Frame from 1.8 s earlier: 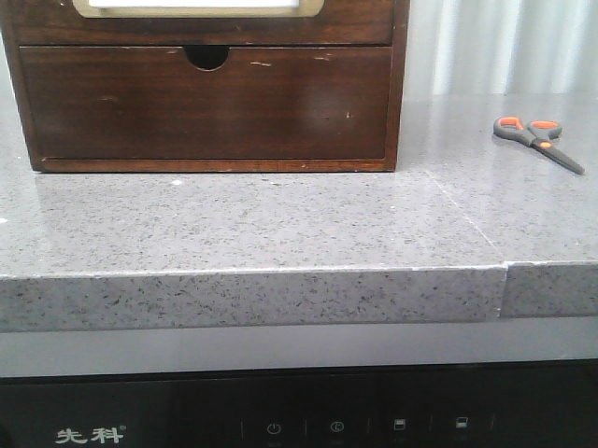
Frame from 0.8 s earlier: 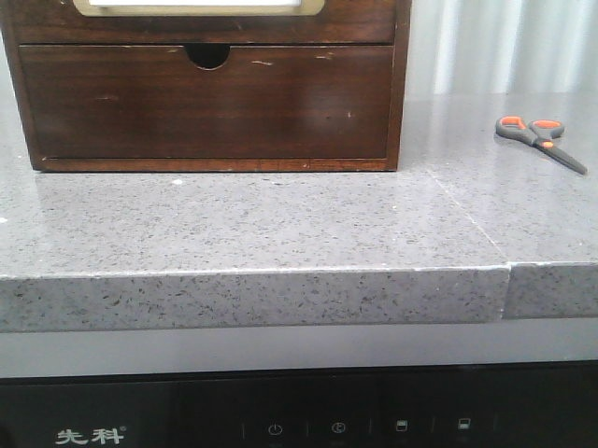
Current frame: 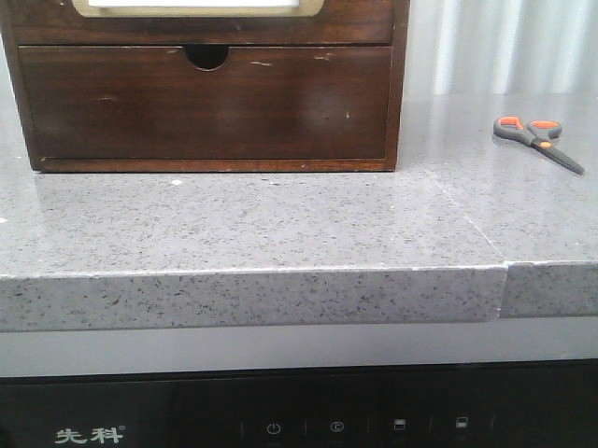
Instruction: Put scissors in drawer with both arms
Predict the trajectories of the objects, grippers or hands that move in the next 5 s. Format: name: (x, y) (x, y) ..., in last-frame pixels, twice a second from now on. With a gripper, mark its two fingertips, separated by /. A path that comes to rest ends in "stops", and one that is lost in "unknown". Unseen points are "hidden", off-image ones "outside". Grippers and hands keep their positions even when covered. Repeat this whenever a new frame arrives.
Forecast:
wooden drawer with white handle: (204, 21) (204, 21) (204, 21) (204, 21) (204, 21) (204, 21) (204, 21) (207, 22) (216, 30) (223, 40) (224, 43)
left gripper: outside outside outside (7, 63)/(5, 0) (56, 57)/(53, 0) (140, 47)/(138, 0) (151, 26)/(148, 0) (132, 21)/(130, 0) (85, 31)/(83, 0) (64, 74)/(61, 0) (38, 95)/(35, 0)

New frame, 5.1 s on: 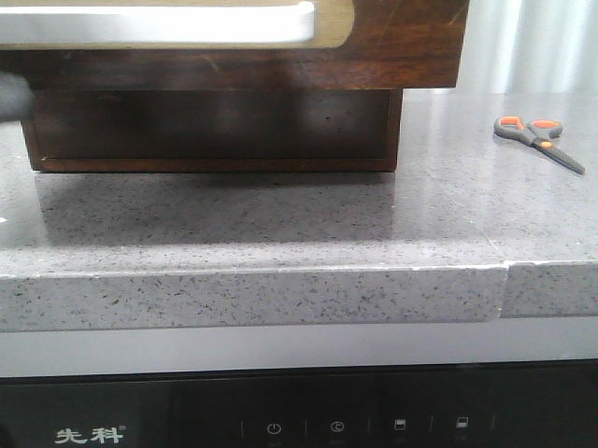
right gripper: outside outside outside outside outside (554, 108)/(565, 115) (529, 145)/(571, 144) (536, 151)/(562, 149) (542, 152)/(559, 149) outside outside

